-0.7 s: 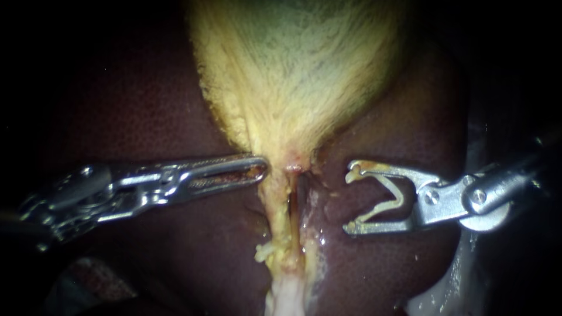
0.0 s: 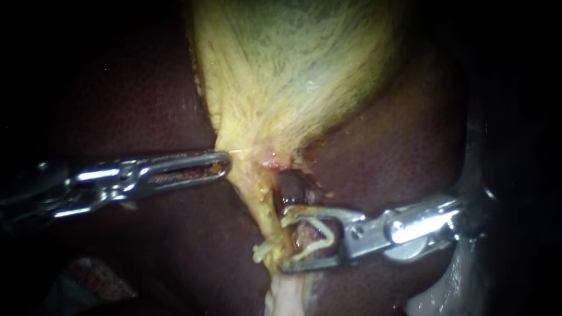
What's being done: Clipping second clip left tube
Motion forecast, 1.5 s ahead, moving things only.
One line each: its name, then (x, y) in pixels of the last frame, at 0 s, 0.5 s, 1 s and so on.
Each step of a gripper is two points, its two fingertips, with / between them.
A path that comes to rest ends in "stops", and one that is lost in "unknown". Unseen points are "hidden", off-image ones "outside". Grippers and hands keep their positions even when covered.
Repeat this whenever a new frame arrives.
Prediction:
white surgical clip: (308, 239) (288, 234) (279, 237) (270, 241)
left gripper: (229, 159)/(228, 168) (223, 163)/(222, 172) (224, 169)/(223, 178) (227, 170)/(226, 179)
right gripper: (284, 212)/(280, 268) (266, 209)/(261, 262) (263, 213)/(254, 263) (259, 217)/(245, 266)

